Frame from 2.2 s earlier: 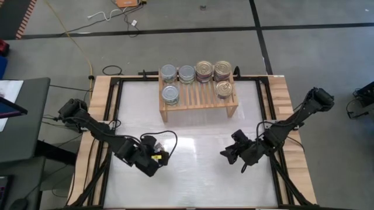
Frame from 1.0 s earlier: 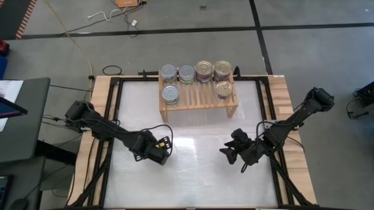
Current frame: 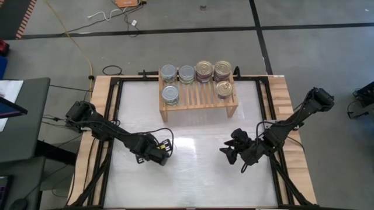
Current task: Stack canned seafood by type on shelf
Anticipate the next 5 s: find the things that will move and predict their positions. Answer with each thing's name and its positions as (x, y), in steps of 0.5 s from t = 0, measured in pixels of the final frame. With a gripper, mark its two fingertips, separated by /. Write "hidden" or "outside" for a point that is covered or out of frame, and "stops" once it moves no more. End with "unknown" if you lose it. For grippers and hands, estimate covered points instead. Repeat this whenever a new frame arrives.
gold-lidded seafood can: (156, 151) (185, 146) (202, 134) (204, 123) (203, 118) stops
robot's left gripper: (157, 154)/(163, 151) (182, 150)/(187, 148) (202, 133)/(205, 132) (203, 123)/(204, 123) (203, 117)/(203, 116) stops
robot's right gripper: (220, 149)/(224, 144) (228, 149)/(233, 144) (228, 147)/(232, 146) (220, 130)/(222, 128) (210, 120)/(212, 119) (208, 115)/(210, 115) (207, 120)/(209, 119) (206, 121)/(209, 119) (206, 118)/(209, 117) stops

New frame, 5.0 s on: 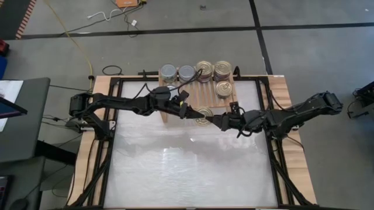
gold-lidded seafood can: (203, 117) (203, 117) (203, 118) (212, 114) (222, 105) (231, 93) (227, 88) stops
robot's left gripper: (204, 116)/(204, 116) (204, 114)/(204, 114) (203, 112)/(205, 113) (199, 104)/(199, 106) (177, 99)/(177, 108) (164, 98)/(166, 109) (157, 97)/(158, 107) (152, 100)/(154, 110) stops
robot's right gripper: (206, 117)/(208, 116) (206, 117)/(209, 117) (207, 118)/(209, 117) (215, 114)/(217, 113) (234, 100)/(235, 102) (239, 91)/(241, 94) (231, 86)/(234, 90) (227, 85)/(229, 90) (227, 85)/(229, 90) (225, 86)/(229, 91) (227, 88)/(231, 92)

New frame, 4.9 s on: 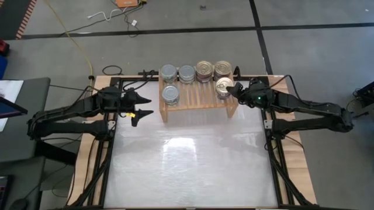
robot's left gripper: (152, 101)/(154, 111) (152, 101)/(154, 111) (152, 101)/(154, 111) (152, 101)/(154, 111) (152, 103)/(154, 112) (152, 103)/(154, 112) (152, 103)/(154, 112) (152, 103)/(154, 112) (151, 105)/(153, 114) (153, 115)/(151, 126) (149, 120)/(147, 130)
robot's right gripper: (226, 87)/(231, 91) (226, 89)/(231, 92) (226, 88)/(230, 92) (226, 87)/(230, 92) (226, 87)/(230, 92) (226, 87)/(230, 92) (227, 86)/(232, 91) (231, 88)/(236, 92) (238, 111)/(242, 108) (233, 133)/(236, 125) (226, 140)/(226, 131)

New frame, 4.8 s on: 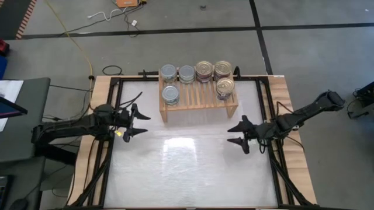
robot's left gripper: (151, 119)/(148, 130) (147, 122)/(144, 133) (146, 127)/(143, 138) stops
robot's right gripper: (227, 140)/(228, 131) (226, 140)/(226, 132) (226, 140)/(226, 131) (228, 139)/(228, 129) (231, 135)/(229, 124) (237, 136)/(234, 126) stops

